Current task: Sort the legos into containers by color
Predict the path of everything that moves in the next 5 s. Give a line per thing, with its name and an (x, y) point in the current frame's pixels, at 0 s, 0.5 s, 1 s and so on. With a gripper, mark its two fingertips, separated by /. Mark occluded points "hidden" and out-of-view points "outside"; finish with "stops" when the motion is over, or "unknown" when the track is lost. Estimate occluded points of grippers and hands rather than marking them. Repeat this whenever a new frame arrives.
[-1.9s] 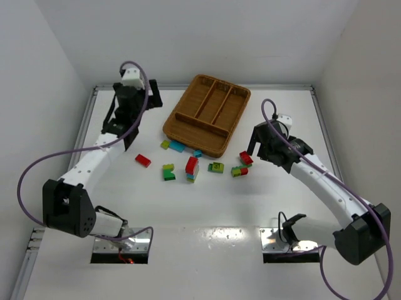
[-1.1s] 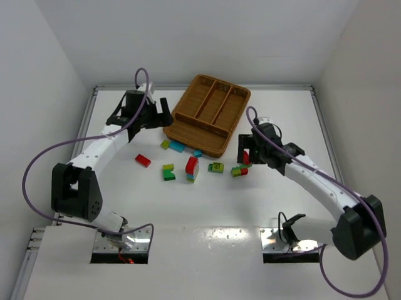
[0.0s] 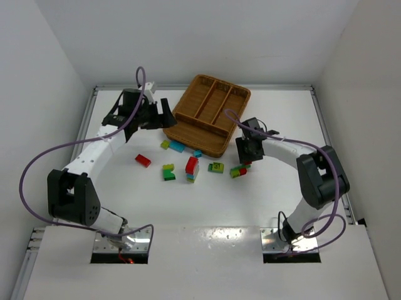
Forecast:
small red brick: (246, 159) (243, 145) (231, 140) (226, 141) (222, 145) (222, 145) (222, 145) (221, 143) (231, 133) (239, 124) (236, 120)
dark green brick: (246, 164) (241, 150) (224, 145) (219, 146) (217, 151) (216, 151) (217, 151) (215, 149) (200, 134) (187, 105) (191, 103)
robot's left gripper: (159, 123)/(176, 121) (182, 122)/(195, 126) (210, 145)/(212, 151) (216, 145)/(215, 150) (222, 147)/(221, 150) (216, 144)/(215, 146) (217, 146)/(216, 148) (216, 145)/(215, 147) (201, 133)/(202, 133) (182, 102)/(188, 100) (185, 102)/(190, 99)
robot's right gripper: (242, 162)/(250, 160) (241, 148)/(247, 149) (230, 143)/(233, 143) (225, 145)/(227, 145) (222, 149)/(223, 149) (222, 149)/(223, 149) (221, 149)/(223, 149) (221, 148)/(223, 148) (230, 138)/(234, 139) (237, 125)/(243, 127) (230, 104)/(236, 106)

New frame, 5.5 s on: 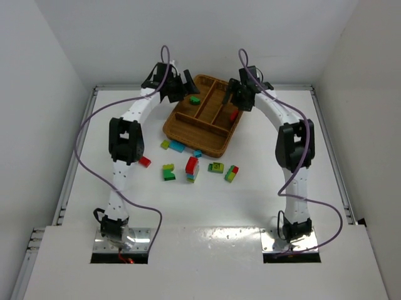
rectangular red brick: (143, 161) (143, 161) (143, 161) (143, 161) (147, 154) (185, 121) (225, 109) (225, 115) stops
robot's left gripper: (184, 98)/(199, 92) (164, 101)/(186, 99) (128, 159)/(148, 150) (130, 167)/(147, 156) (140, 161)/(146, 156) (179, 108)/(185, 105) (225, 105)/(231, 103) (222, 108)/(237, 103) (153, 117)/(172, 109) (128, 139)/(146, 128) (128, 140)/(146, 129)
robot's right gripper: (224, 103)/(239, 109) (232, 133)/(251, 137) (205, 153)/(226, 153) (201, 151)/(222, 151) (204, 150)/(225, 150) (230, 139)/(252, 144) (257, 132)/(280, 141) (251, 138)/(274, 144) (195, 163)/(218, 160) (180, 164)/(199, 164) (185, 164)/(200, 164)

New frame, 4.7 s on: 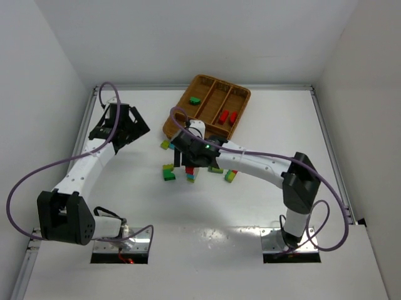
rounded red brick: (192, 164) (192, 164) (192, 164) (197, 165) (211, 151) (213, 148) (212, 149) (210, 151) (209, 150) (209, 148) (219, 145)
flat red brick: (192, 169) (192, 169) (192, 169) (197, 170) (205, 154) (206, 151) (205, 153) (204, 154) (203, 153) (204, 152) (214, 149)
blue and lime brick stack: (192, 175) (192, 175) (192, 175) (197, 176) (198, 159) (197, 157) (196, 161) (195, 163) (194, 163) (190, 162) (177, 160)
robot's left gripper: (128, 140)/(146, 129) (129, 139)/(147, 129) (129, 141)/(147, 131) (133, 141)/(151, 131) (169, 150)/(180, 144) (190, 155)/(193, 153) (187, 151)/(190, 150) (180, 138)/(184, 134) (194, 155)/(195, 154) (200, 160)/(199, 161) (186, 159)/(185, 158)
robot's right gripper: (178, 162)/(196, 161) (185, 164)/(200, 164) (185, 167)/(199, 167) (192, 167)/(199, 167) (210, 145)/(216, 145) (206, 153)/(209, 153) (205, 152)/(208, 152) (206, 153)/(209, 154) (204, 153)/(207, 154) (203, 151)/(205, 152) (209, 148)/(213, 149)

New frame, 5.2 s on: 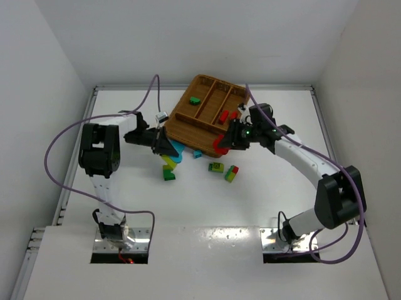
rounded red brick: (222, 144) (237, 156) (238, 155) (237, 155) (236, 155) (230, 153) (218, 150) (215, 150) (214, 153) (216, 157) (214, 161)
flat red brick: (217, 148) (234, 160) (235, 160) (234, 159) (233, 158) (225, 156) (211, 152) (209, 152) (208, 156) (212, 161) (212, 166)
blue and lime brick stack: (172, 159) (170, 155) (161, 130) (149, 119) (149, 145) (151, 161) stops
robot's left gripper: (180, 157)/(180, 155) (179, 157)/(179, 155) (171, 127)/(171, 126) (148, 100)/(154, 99) (142, 153)/(159, 150) (168, 131)/(185, 131) (205, 149)/(210, 153) (208, 153)/(208, 154) (202, 158)/(204, 158) (196, 158)/(196, 158) (186, 154)/(186, 154)
robot's right gripper: (218, 146)/(224, 147) (234, 157)/(240, 158) (233, 157)/(240, 158) (233, 156)/(240, 157) (232, 156)/(238, 157) (225, 156)/(231, 157) (212, 153)/(215, 152) (211, 153)/(214, 152) (209, 155)/(212, 156) (212, 158)/(216, 159) (210, 162)/(218, 163)

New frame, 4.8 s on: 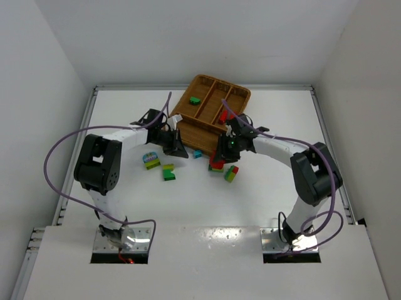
rounded red brick: (217, 159) (208, 165) (199, 175) (192, 195) (194, 190) (194, 190) (199, 184) (210, 156) (207, 157) (205, 154) (214, 148)
flat red brick: (215, 164) (208, 169) (200, 180) (192, 200) (194, 193) (194, 195) (198, 189) (206, 160) (200, 160) (198, 157) (198, 154)
robot's left gripper: (188, 156)/(188, 156) (184, 154)/(184, 154) (180, 152)/(180, 152) (177, 153)/(177, 153) (175, 153)/(175, 153) (174, 155)/(174, 155) (174, 156)/(174, 156) (184, 154)/(192, 152) (195, 156)/(196, 156) (199, 160)/(199, 160) (198, 157)/(198, 157)
robot's right gripper: (214, 162)/(220, 163) (200, 166)/(210, 165) (192, 167)/(204, 165) (196, 171)/(213, 167) (182, 192)/(202, 185) (185, 189)/(206, 186) (192, 187)/(198, 186) (207, 152)/(212, 152) (204, 154)/(207, 154) (202, 152)/(204, 152) (210, 147)/(213, 147)

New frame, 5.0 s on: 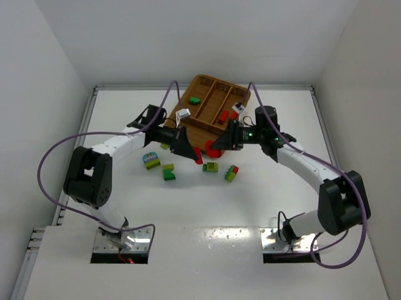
rounded red brick: (213, 149) (232, 134) (237, 116) (229, 114) (229, 121) stops
flat red brick: (198, 155) (185, 129) (183, 115) (194, 108) (216, 110) (228, 113) (224, 113) stops
robot's left gripper: (198, 157)/(198, 157) (181, 132)/(186, 131) (180, 114)/(187, 113) (192, 106)/(199, 106) (215, 110)/(222, 109) (223, 108)/(239, 104) (212, 91)/(230, 90) (165, 119)/(179, 116) (156, 118)/(168, 114) stops
robot's right gripper: (210, 146)/(213, 147) (232, 137)/(237, 139) (235, 109)/(241, 111) (226, 102)/(240, 107) (252, 120)/(269, 126) (260, 143)/(278, 150) (240, 152)/(254, 154) (239, 123)/(239, 123) (236, 117)/(236, 118) stops

